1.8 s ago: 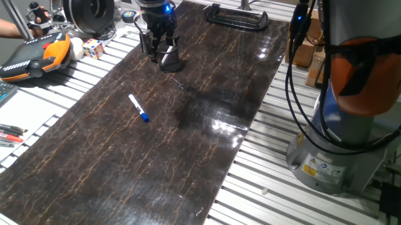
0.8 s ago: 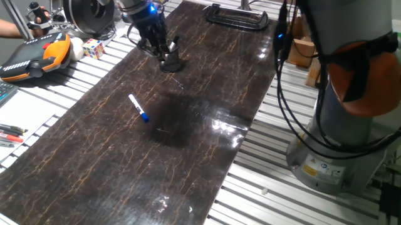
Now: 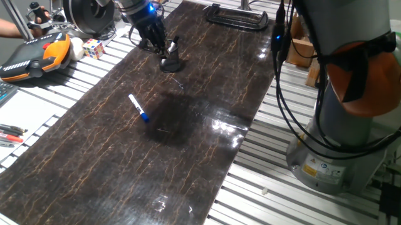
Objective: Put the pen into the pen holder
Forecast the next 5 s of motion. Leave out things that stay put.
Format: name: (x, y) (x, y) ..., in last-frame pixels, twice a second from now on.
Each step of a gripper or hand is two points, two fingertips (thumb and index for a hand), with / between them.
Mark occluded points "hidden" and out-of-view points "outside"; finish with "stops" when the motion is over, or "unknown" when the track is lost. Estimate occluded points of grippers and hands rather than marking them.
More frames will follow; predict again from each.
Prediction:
operator's hand: (38, 20)/(48, 14) (38, 19)/(48, 13) (28, 10)/(36, 5) (22, 5)/(30, 1) (19, 5)/(27, 1) (21, 10)/(29, 4) (23, 14)/(30, 7) (24, 16)/(31, 8) (23, 14)/(29, 6) (21, 9)/(28, 3) (19, 5)/(26, 1)
gripper: (165, 56)/(165, 56) (165, 56)/(165, 56) (165, 56)/(165, 56) (164, 56)/(164, 56) (156, 61)/(156, 61) (144, 79)/(144, 79) (140, 90)/(141, 89) (138, 94)/(143, 91) stops

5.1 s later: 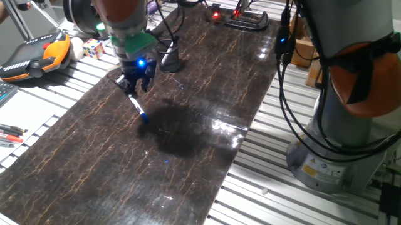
operator's hand: (18, 4)/(26, 1) (19, 8)/(27, 3) (21, 11)/(29, 5) (22, 13)/(30, 6) stops
gripper: (136, 95)/(144, 90) (131, 104)/(142, 98) (132, 112)/(143, 106) (133, 114)/(144, 108) (134, 115)/(144, 109) (133, 114)/(144, 108) (134, 115)/(144, 109) (135, 117)/(146, 110) stops

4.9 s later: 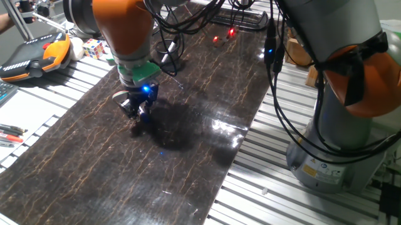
white marker with blue cap: (139, 108) (139, 108) (139, 108) (139, 108) (139, 108) (139, 106) (138, 94) (138, 78) (142, 71) (145, 66) (146, 64)
operator's hand: (23, 13)/(33, 6) (23, 13)/(33, 6) (23, 13)/(33, 6) (23, 13)/(33, 6) (23, 13)/(34, 6) (23, 12)/(33, 5) (21, 7)/(31, 2) (20, 3)/(29, 0) stops
gripper: (136, 118)/(147, 112) (136, 118)/(146, 112) (138, 118)/(147, 112) (139, 117)/(146, 113) (141, 117)/(144, 114) (141, 115)/(144, 113) (141, 102)/(144, 99) (145, 81)/(147, 78) (150, 71)/(152, 68) (155, 67)/(157, 64) (157, 63)/(158, 60)

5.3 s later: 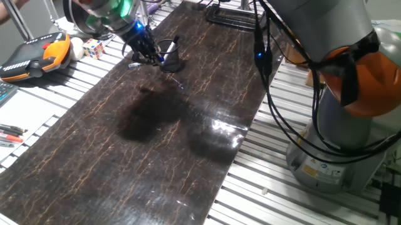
white marker with blue cap: (146, 63) (146, 64) (146, 64) (146, 64) (147, 62) (155, 51) (162, 41) (166, 36) (168, 36) (170, 38) (173, 39)
operator's hand: (19, 2)/(28, 0) (18, 7)/(26, 2) (19, 9)/(26, 3) (20, 9)/(28, 3) (22, 10)/(30, 3) (25, 11)/(33, 4) (28, 11)/(37, 5) (30, 11)/(39, 5) (31, 11)/(41, 5) (33, 12)/(43, 6) (34, 13)/(44, 6)
gripper: (156, 62)/(157, 59) (156, 62)/(157, 59) (156, 62)/(157, 59) (156, 62)/(157, 59) (157, 60)/(157, 57) (165, 46)/(165, 43) (171, 37)/(171, 34) (176, 33)/(176, 29) (176, 32)/(176, 29) (178, 33)/(179, 30) (181, 35)/(182, 32)

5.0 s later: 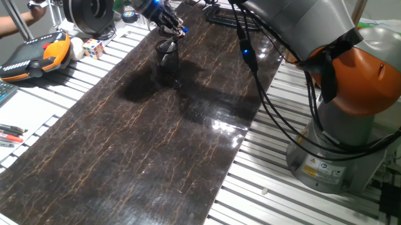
white marker with blue cap: (173, 39) (173, 41) (173, 44) (173, 46) (172, 47) stops
operator's hand: (34, 13)/(44, 6) (34, 13)/(44, 7) (34, 15)/(44, 8) (34, 15)/(44, 9) (34, 16)/(44, 9) (33, 16)/(43, 9) (33, 16)/(43, 9) (29, 12)/(39, 6) (24, 8)/(33, 3) (19, 6)/(28, 1) (18, 6)/(26, 1)
gripper: (181, 35)/(182, 32) (181, 38)/(182, 34) (180, 40)/(181, 37) (180, 41)/(180, 38) (179, 43)/(179, 40) (178, 43)/(178, 40) (177, 43)/(178, 39) (174, 39)/(175, 35) (165, 31)/(165, 31) (160, 30)/(160, 30) (160, 37)/(160, 37)

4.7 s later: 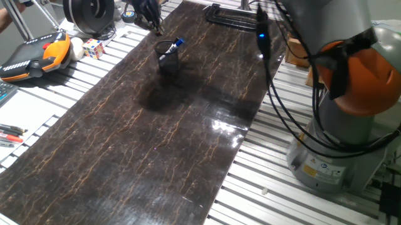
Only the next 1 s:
gripper: (160, 33)/(160, 33) (160, 41)/(160, 41) (161, 44)/(161, 44)

